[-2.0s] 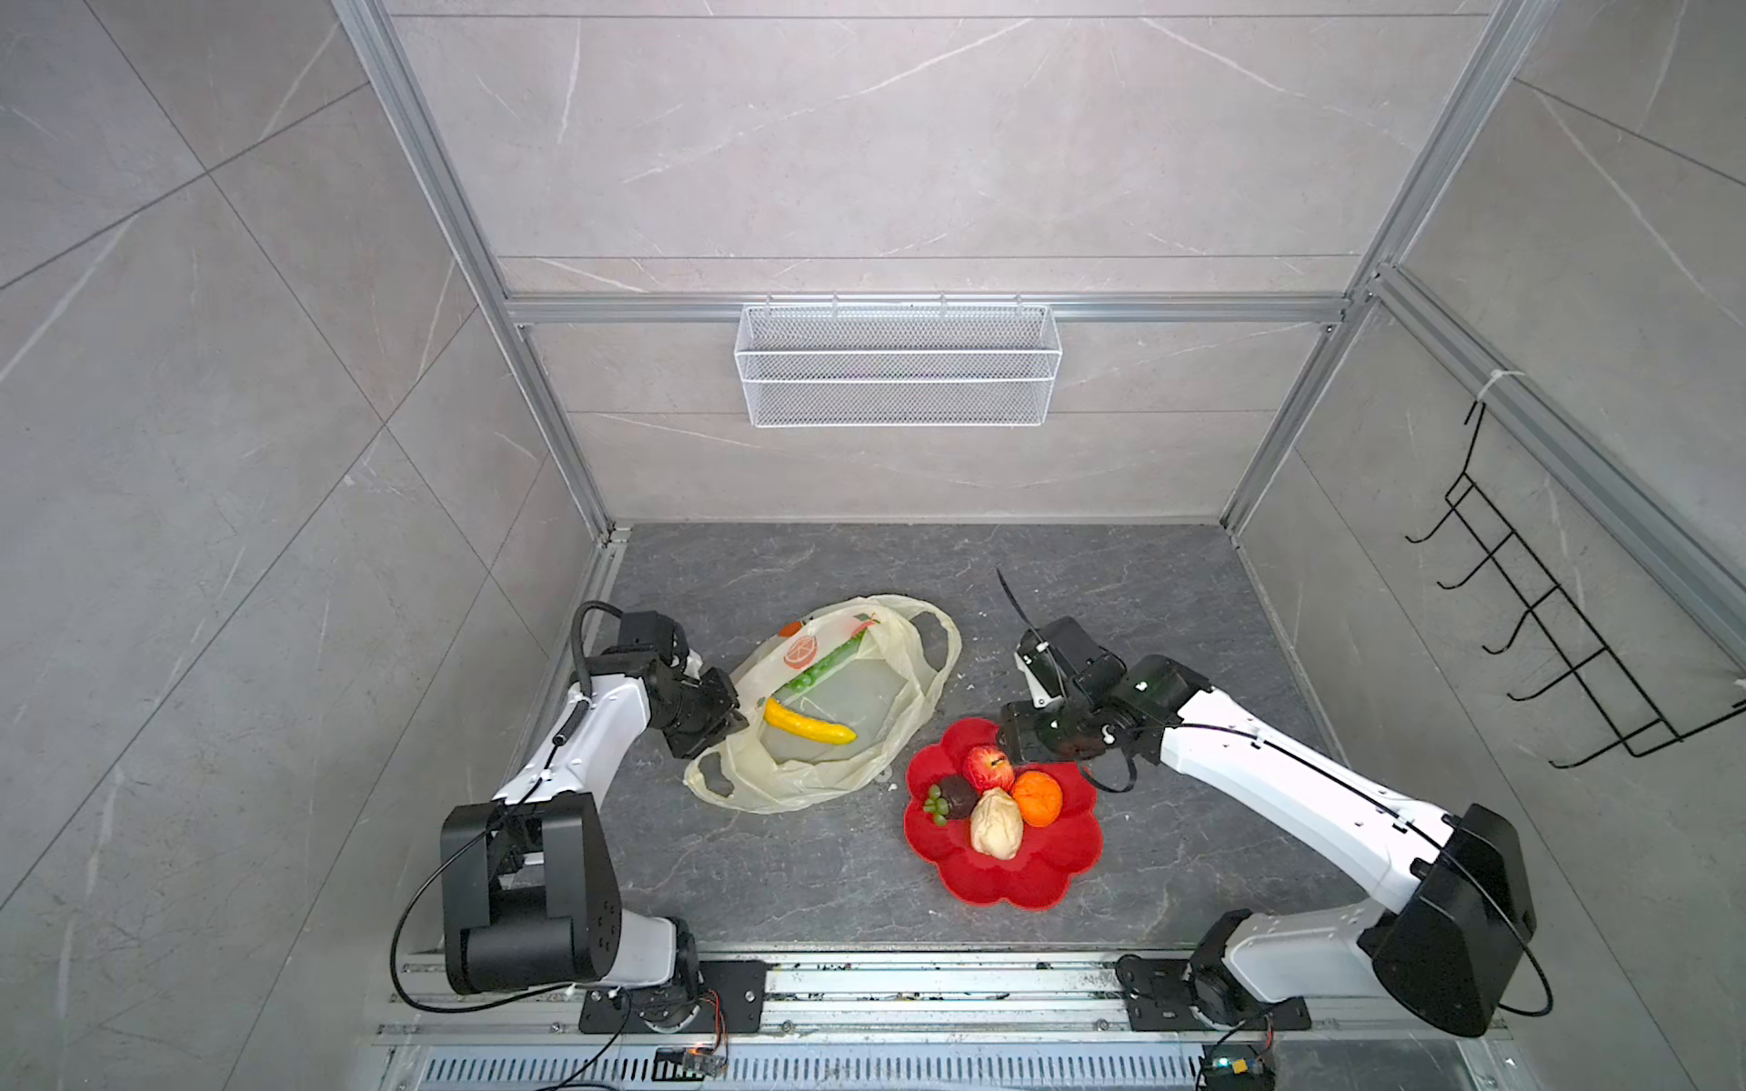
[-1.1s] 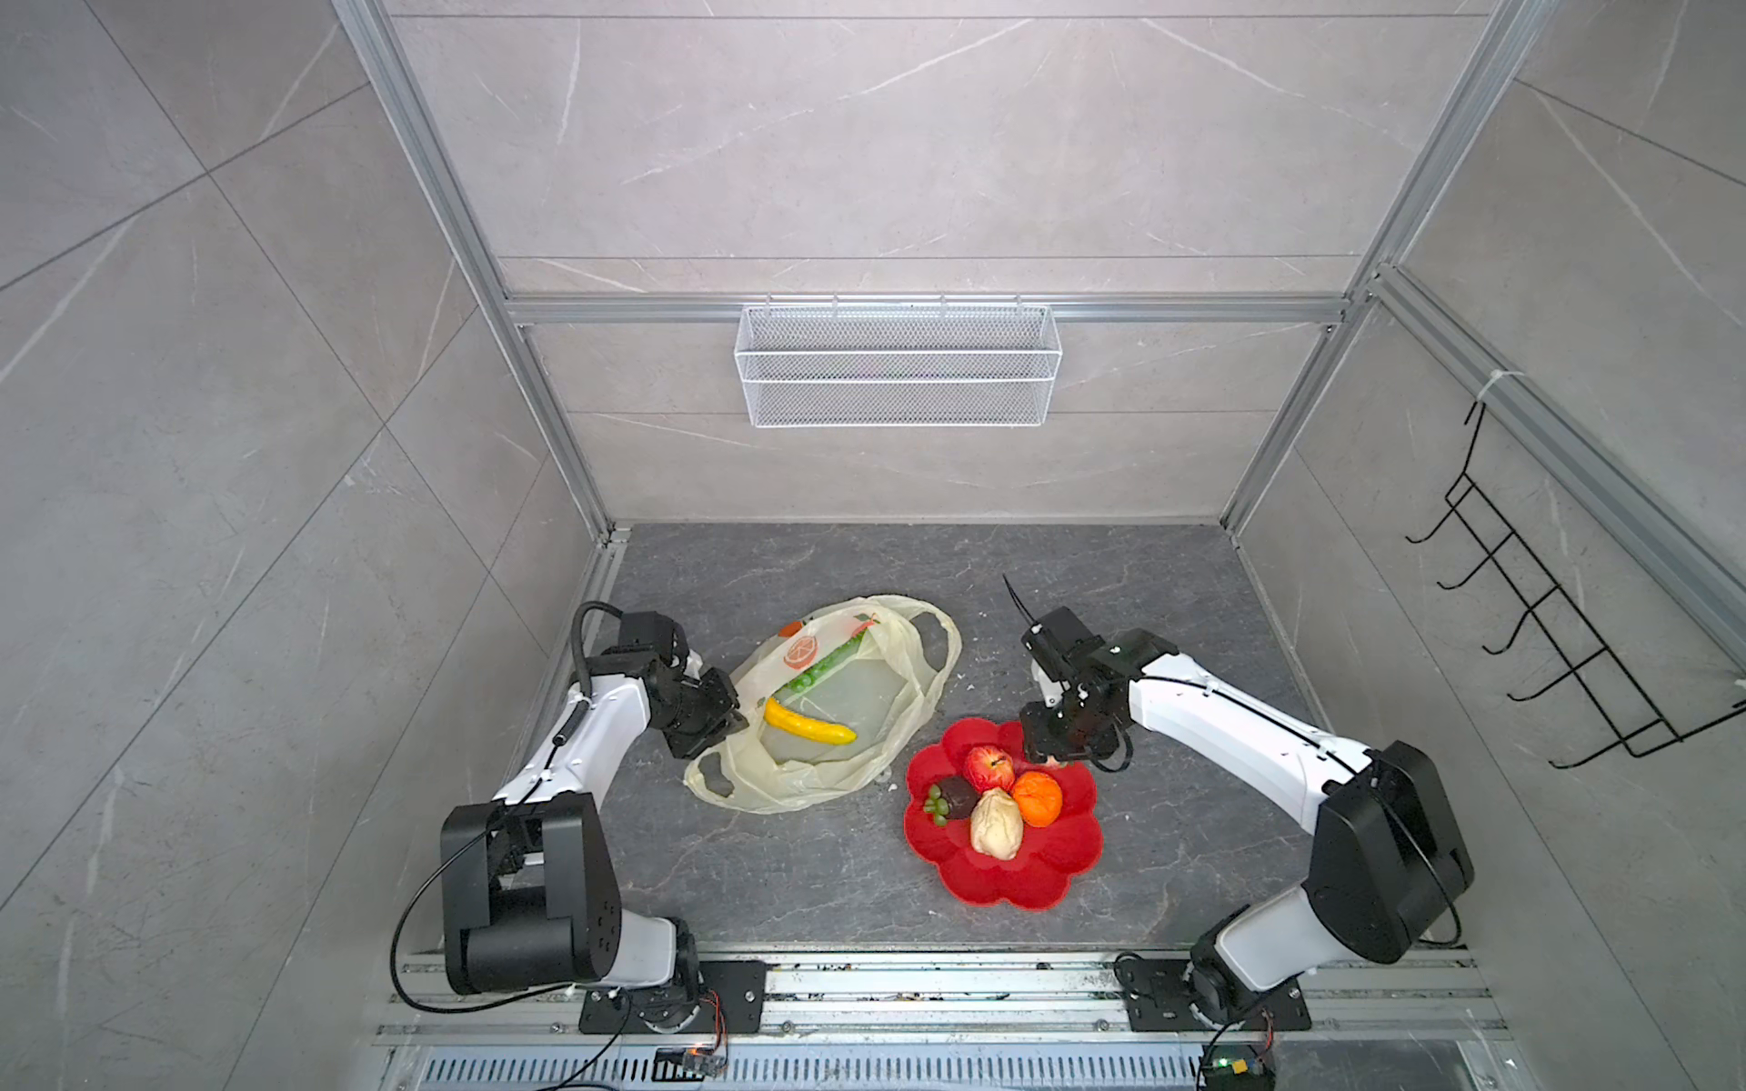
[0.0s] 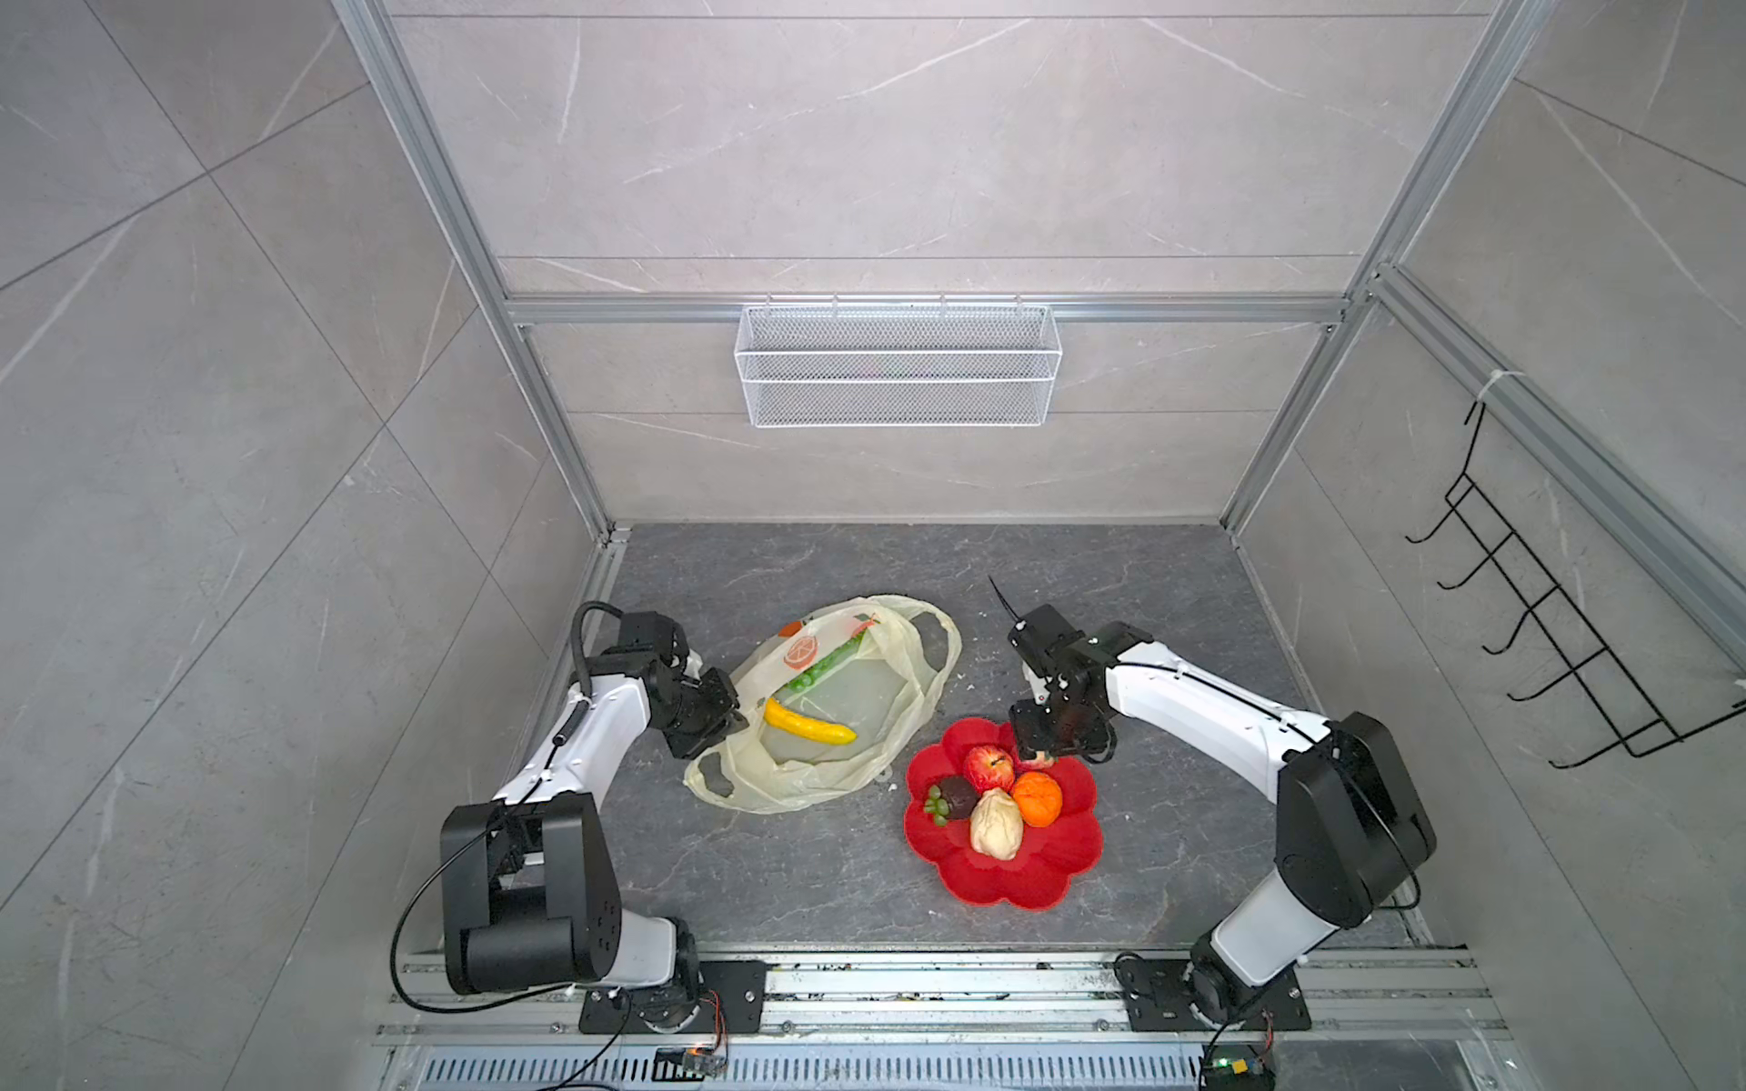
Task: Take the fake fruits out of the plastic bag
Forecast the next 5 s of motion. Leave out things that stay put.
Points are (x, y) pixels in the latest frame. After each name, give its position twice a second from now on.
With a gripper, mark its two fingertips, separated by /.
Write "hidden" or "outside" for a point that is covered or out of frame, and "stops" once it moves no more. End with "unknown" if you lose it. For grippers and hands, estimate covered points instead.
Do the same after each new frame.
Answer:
pale yellow plastic bag: (824, 706) (824, 707) (821, 709) (819, 709) (816, 712) (802, 723) (788, 735) stops
yellow banana: (805, 726) (805, 726) (805, 726) (805, 726) (805, 726) (790, 735) (775, 744) stops
left gripper: (745, 717)/(739, 726) (744, 718)/(739, 726) (737, 723)/(731, 731) (780, 701)/(769, 709) (761, 720)/(750, 728) (738, 727)/(728, 737) (715, 735)/(706, 745) stops
right gripper: (1020, 756)/(1058, 753) (981, 713)/(1016, 708) (846, 734)/(870, 726) (854, 739)/(873, 723) (832, 734)/(848, 712) (796, 738)/(812, 714) (761, 742)/(775, 716) (736, 744)/(749, 717) (728, 743)/(740, 716) (719, 742)/(730, 715) (720, 752)/(726, 724)

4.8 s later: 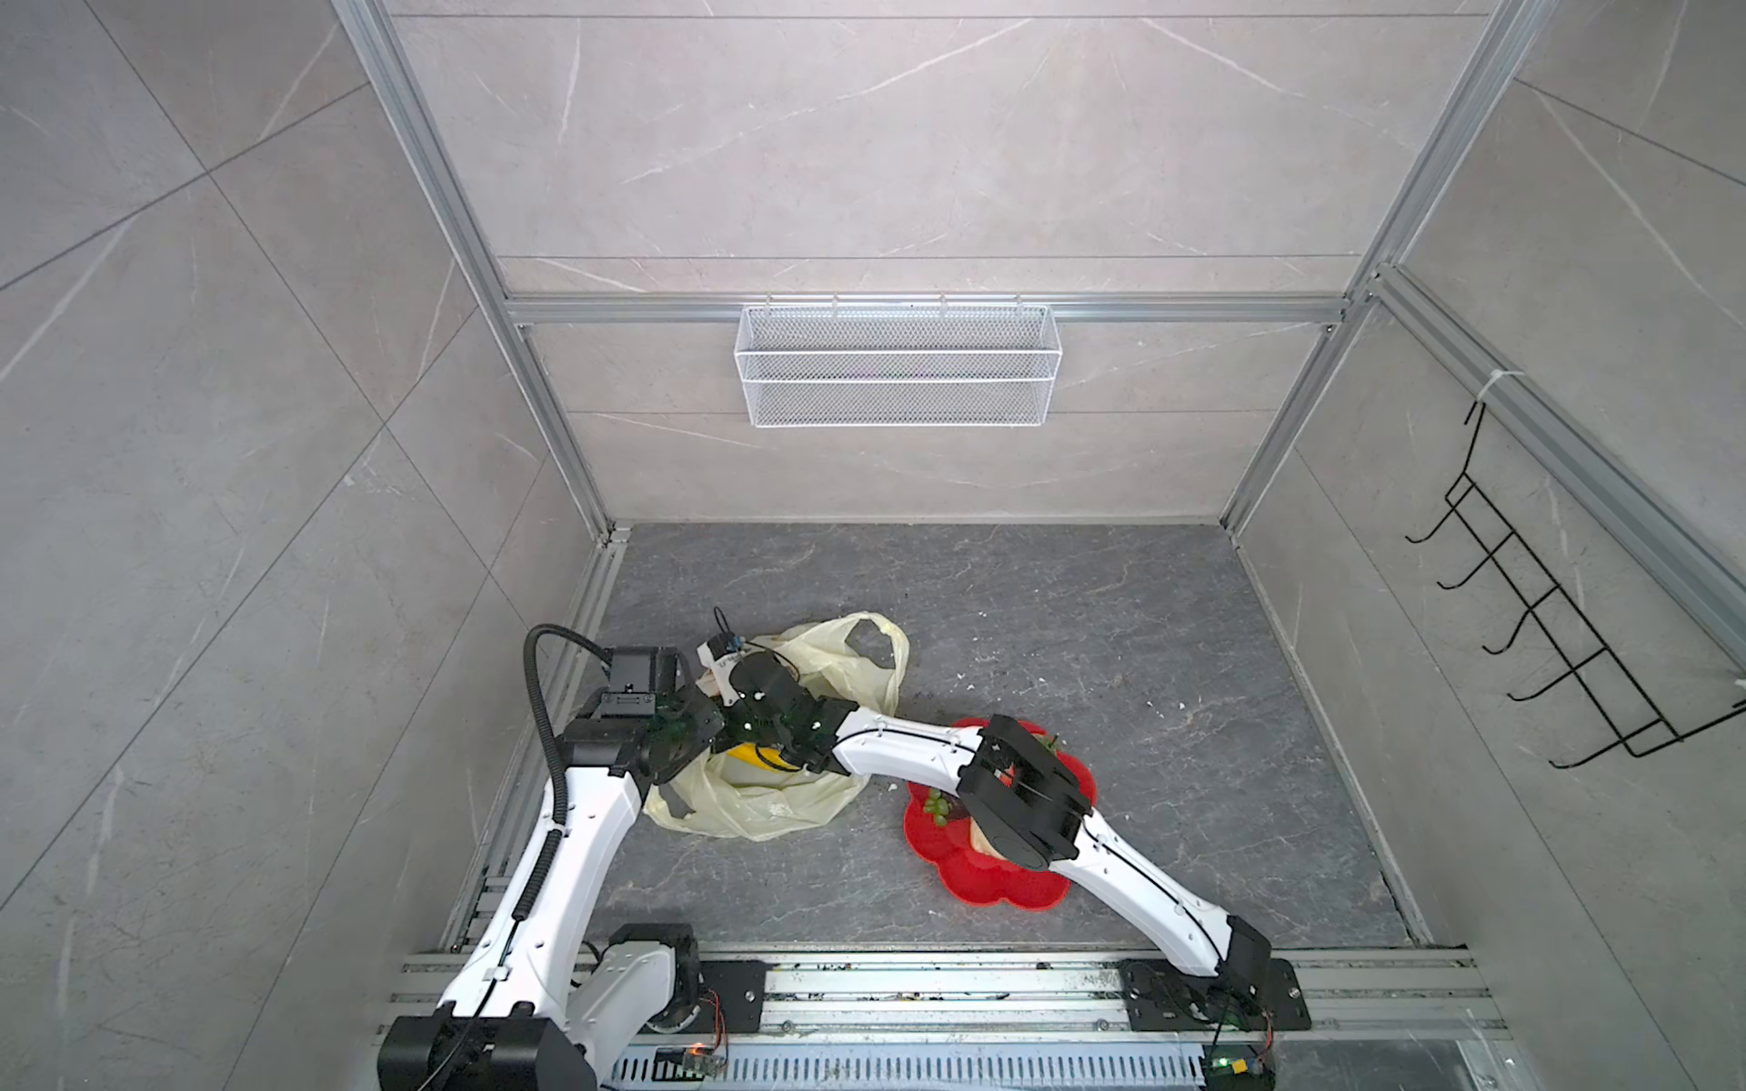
pale yellow plastic bag: (775, 734) (777, 729) (780, 724) (786, 717) (791, 715) (796, 714) (804, 708) stops
round bumpy green fruit: hidden hidden (723, 764) (729, 762) (735, 757) (743, 750) (769, 734) (806, 722) (917, 741) (1003, 771) (1042, 800)
yellow banana: (761, 753) (774, 742) (788, 731) hidden hidden hidden (804, 713) stops
left gripper: (715, 720)/(707, 731) (706, 739)/(699, 750) (698, 759)/(692, 769) (706, 760)/(700, 771) (714, 758)/(709, 769) (722, 756)/(717, 767) (728, 728)/(723, 739) (729, 697)/(724, 708) stops
right gripper: (717, 745)/(728, 717) (724, 760)/(724, 731) (730, 776)/(719, 744) (735, 782)/(723, 747) (734, 780)/(726, 744) (734, 777)/(730, 738) (761, 766)/(757, 729) (802, 755)/(797, 722) (902, 770)/(939, 740) (983, 795)/(1025, 767) (1024, 823)/(1063, 794)

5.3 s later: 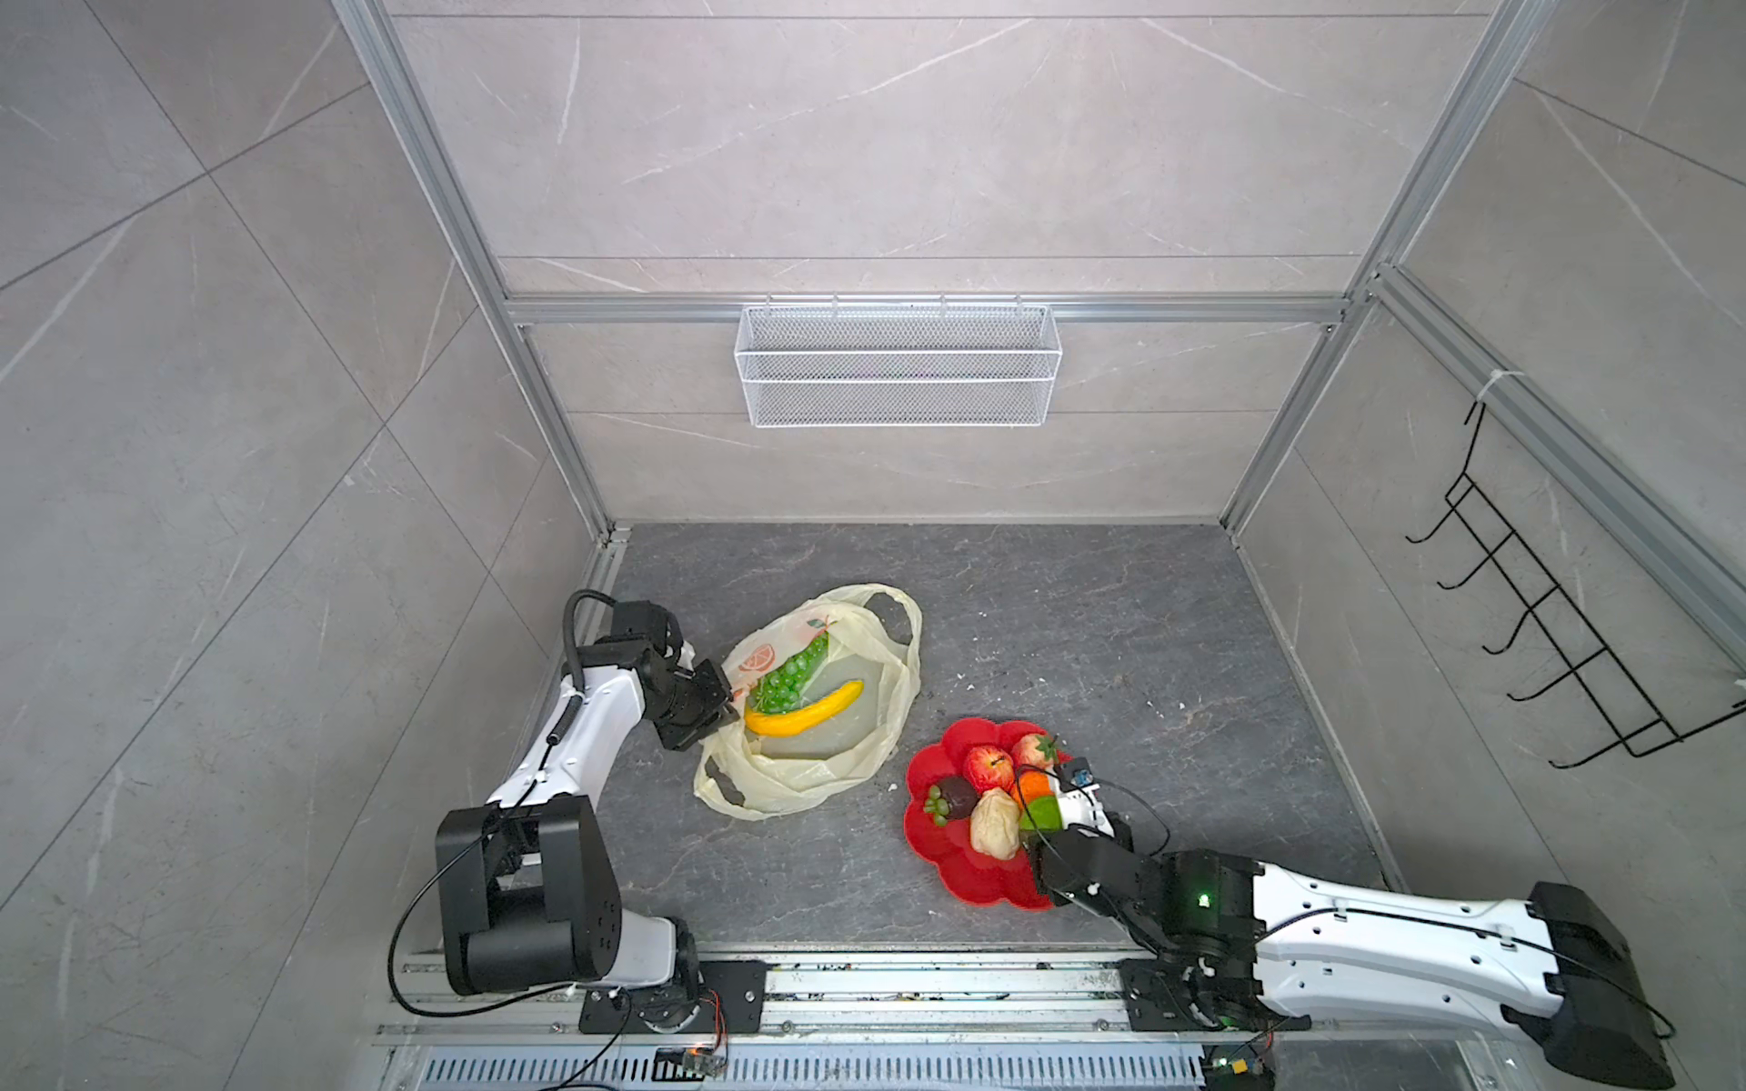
right gripper: (1029, 843)/(1067, 816) (1023, 850)/(1065, 821) (1024, 857)/(1065, 826) (1030, 863)/(1066, 831) (1021, 863)/(1063, 830) (1024, 862)/(1067, 831) (938, 809)/(971, 781) (818, 738)/(837, 710) (793, 714)/(816, 695) stops

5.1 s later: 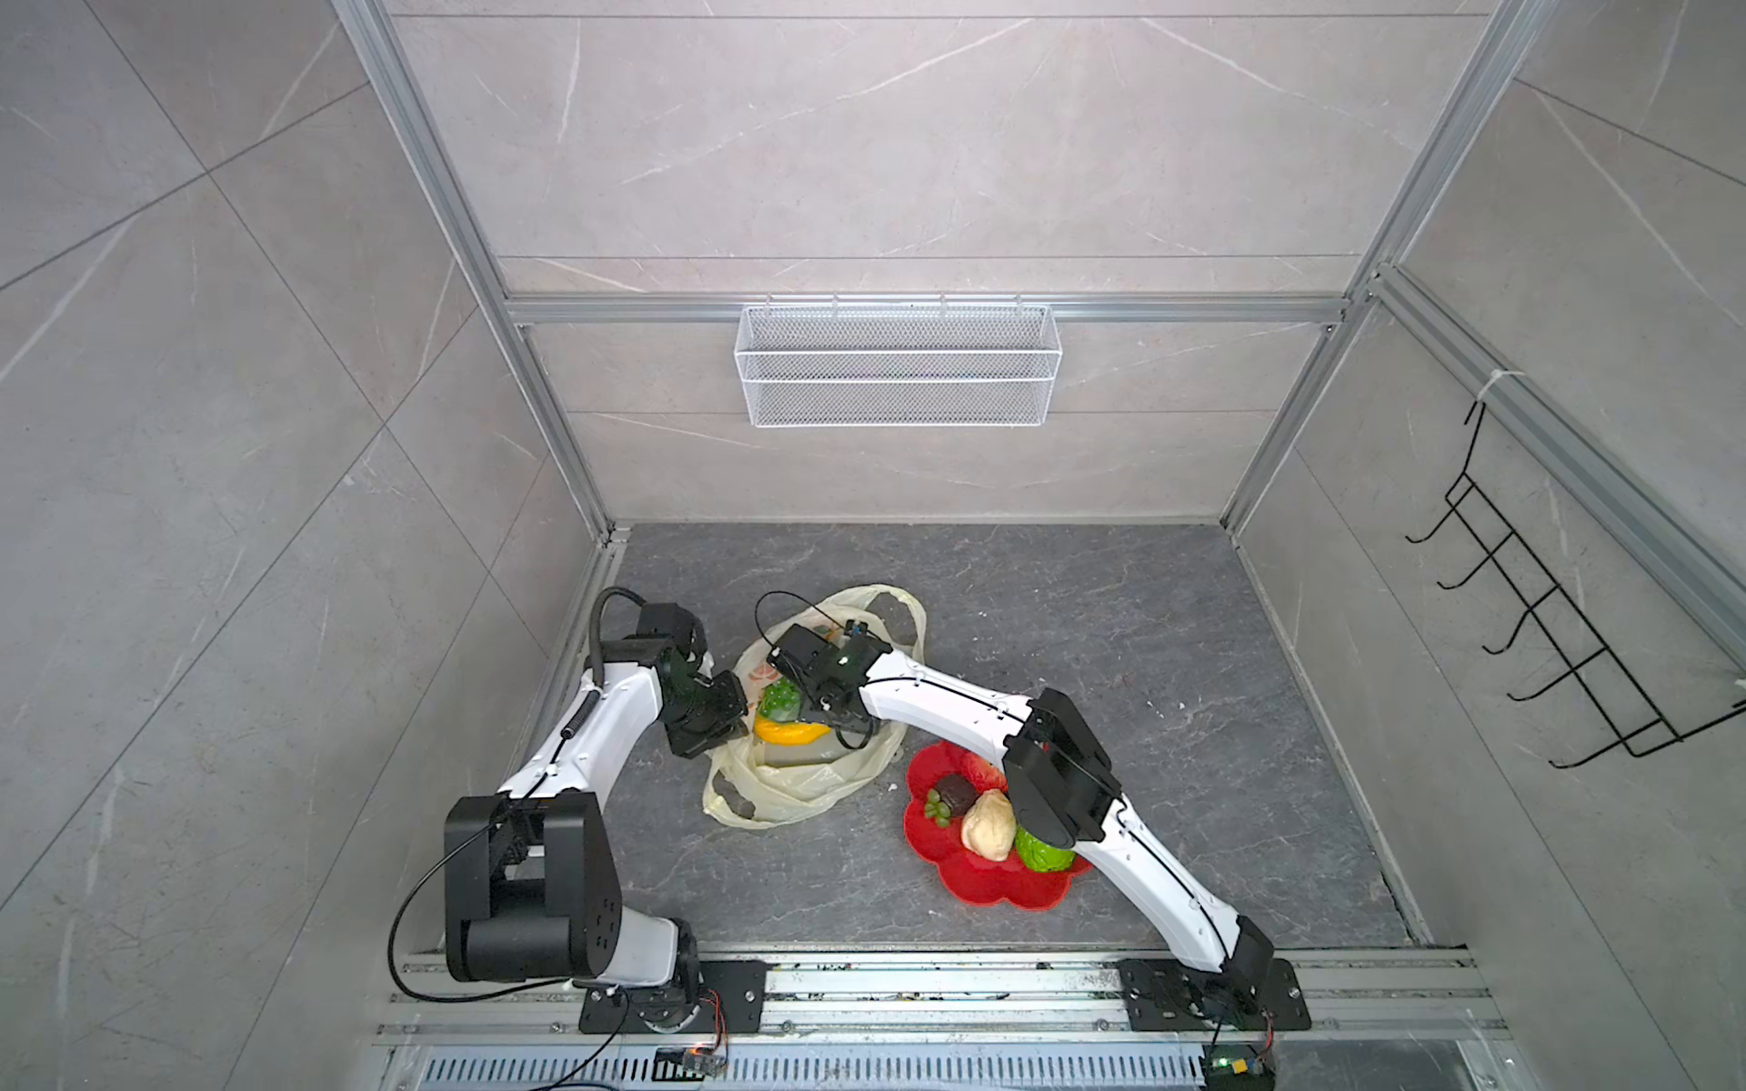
yellow banana: (808, 726) (809, 736) (810, 742) (811, 743) (813, 744) (823, 747) (817, 738) (846, 725) (960, 746) (1014, 795) (1045, 832)
right gripper: (802, 717)/(827, 704) (811, 718)/(837, 711) (811, 716)/(840, 713) (810, 718)/(840, 715) (810, 724)/(840, 722) (815, 728)/(848, 725) (823, 711)/(852, 711) (853, 697)/(881, 700) (965, 716)/(992, 718) (1016, 760)/(1044, 762) (1046, 794)/(1076, 794)

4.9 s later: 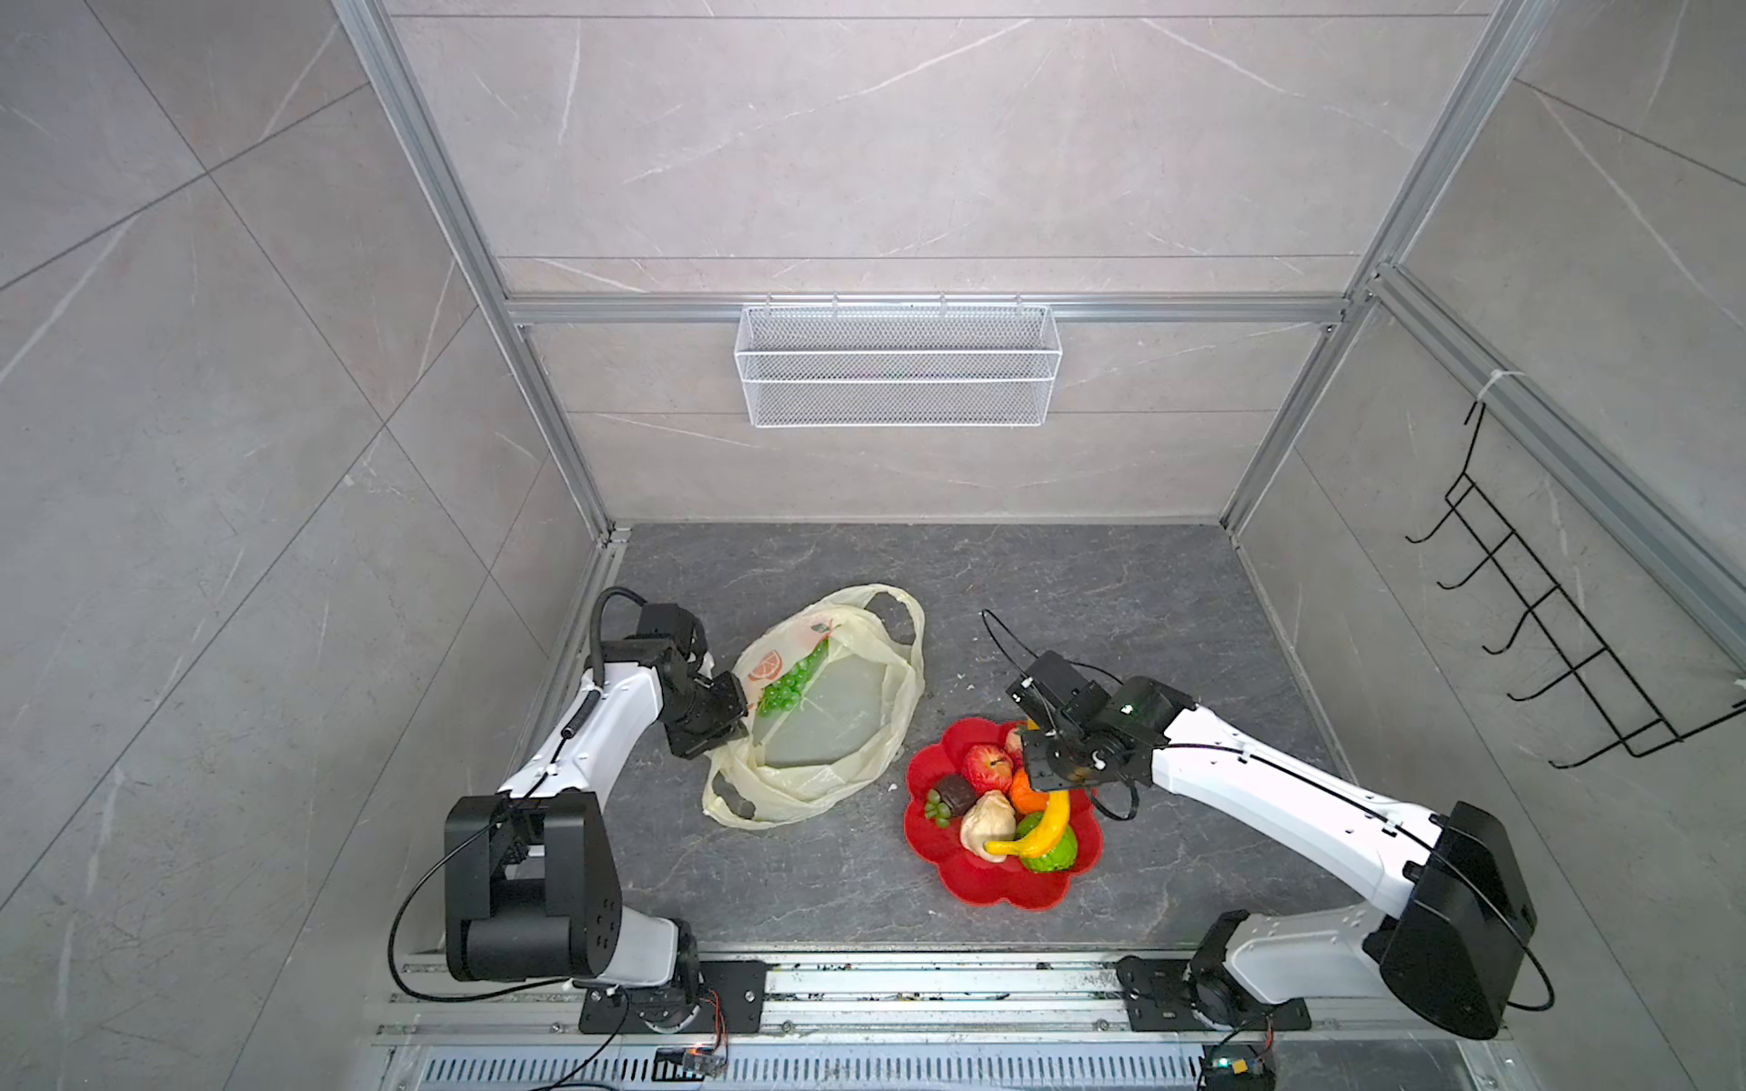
yellow banana: (1042, 826) (1058, 856) (1064, 867) (1065, 869) (1067, 859) stops
right gripper: (1042, 788)/(1072, 788) (1061, 816)/(1091, 816) (1067, 826)/(1097, 826) (1065, 827)/(1096, 827) (1061, 813)/(1094, 813) (993, 760)/(1032, 758) (805, 753)/(832, 742) (756, 736)/(783, 726) (756, 723)/(783, 712) (745, 717)/(772, 706) (745, 709)/(772, 698)

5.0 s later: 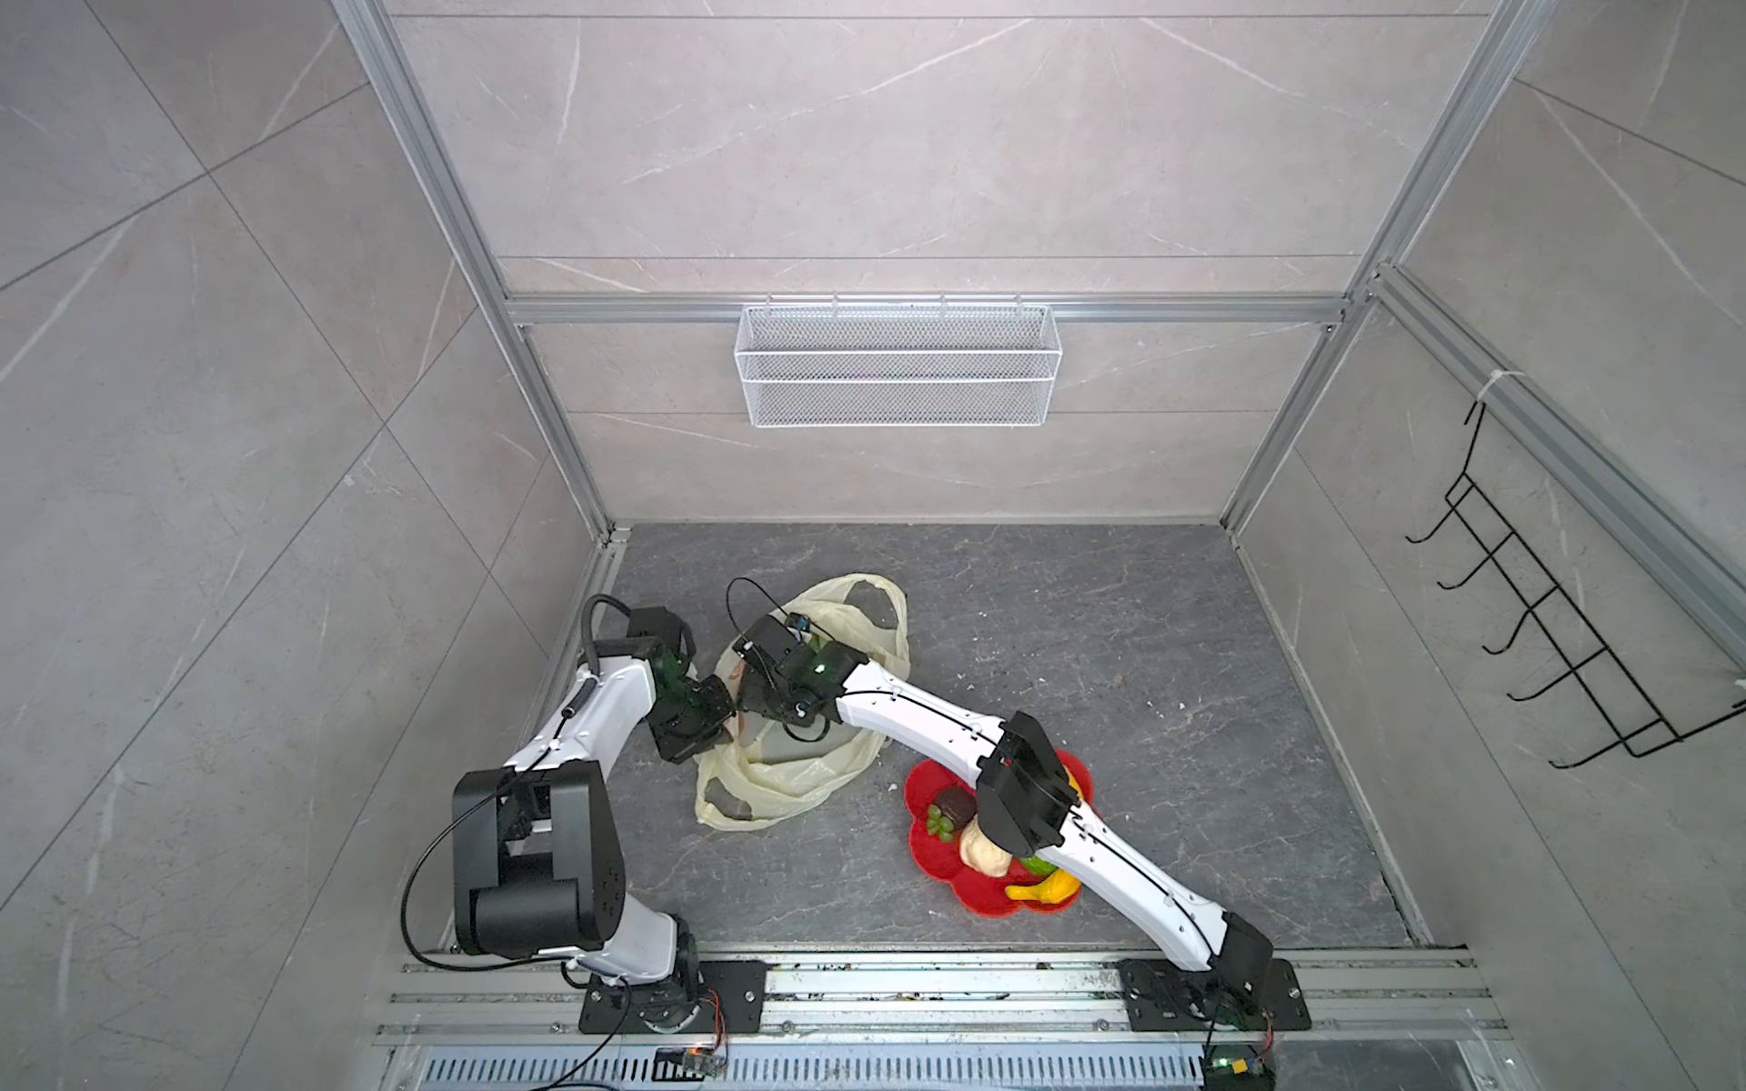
green grape bunch: (794, 668) (799, 668) hidden hidden hidden hidden (805, 666) (805, 667) (809, 674) (812, 685) (824, 696)
right gripper: (745, 709)/(772, 698) (767, 706)/(794, 698) (776, 706)/(803, 696) (773, 704)/(800, 693) (767, 701)/(795, 690) (764, 701)/(792, 690) (767, 697)/(791, 686) (774, 696)/(793, 686) (789, 702)/(806, 693) (798, 708)/(814, 700) (816, 709)/(832, 701)

